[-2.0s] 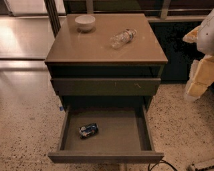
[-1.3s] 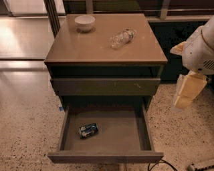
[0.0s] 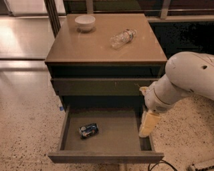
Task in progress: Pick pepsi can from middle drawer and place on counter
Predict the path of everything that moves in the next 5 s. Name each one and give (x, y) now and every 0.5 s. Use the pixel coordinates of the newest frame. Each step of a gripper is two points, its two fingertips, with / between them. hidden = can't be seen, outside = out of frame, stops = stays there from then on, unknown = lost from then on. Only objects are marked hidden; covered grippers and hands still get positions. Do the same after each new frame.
robot gripper: (140, 89)/(142, 136) (129, 92)/(132, 132) (118, 96)/(122, 132) (106, 99)/(113, 133) (97, 106)/(104, 138) (96, 107)/(103, 140) (96, 112)/(102, 144) (92, 115)/(98, 144) (88, 114)/(95, 143) (84, 114)/(93, 141) (83, 116)/(90, 139)

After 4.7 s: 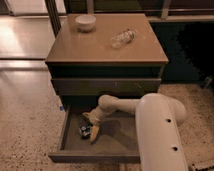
blue pepsi can: (89, 131) (88, 130) (87, 129) (86, 129) (87, 129) (87, 127) (87, 119) (87, 113) (86, 113) (84, 104) (82, 87)
robot gripper: (83, 114)/(92, 141) (83, 117)/(90, 138) (83, 120)/(88, 136) (83, 122)/(87, 134) (84, 122)/(88, 134) (84, 120)/(88, 133) (84, 112)/(89, 126) (84, 106)/(90, 120) (83, 106)/(89, 120) (81, 97)/(87, 111) (79, 79)/(86, 95)

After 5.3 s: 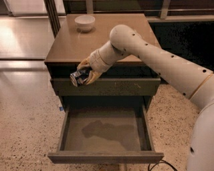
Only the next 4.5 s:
blue pepsi can: (82, 76) (81, 71) (80, 66) (78, 52) (77, 42) (77, 39) (77, 46) (76, 46) stops
robot gripper: (78, 68)/(85, 84) (77, 63)/(85, 79) (76, 57)/(84, 74) (73, 43)/(82, 60) (72, 33)/(82, 50) (72, 31)/(81, 47) (72, 38)/(80, 54) (72, 38)/(80, 54) (72, 37)/(80, 53) (70, 29)/(80, 54)

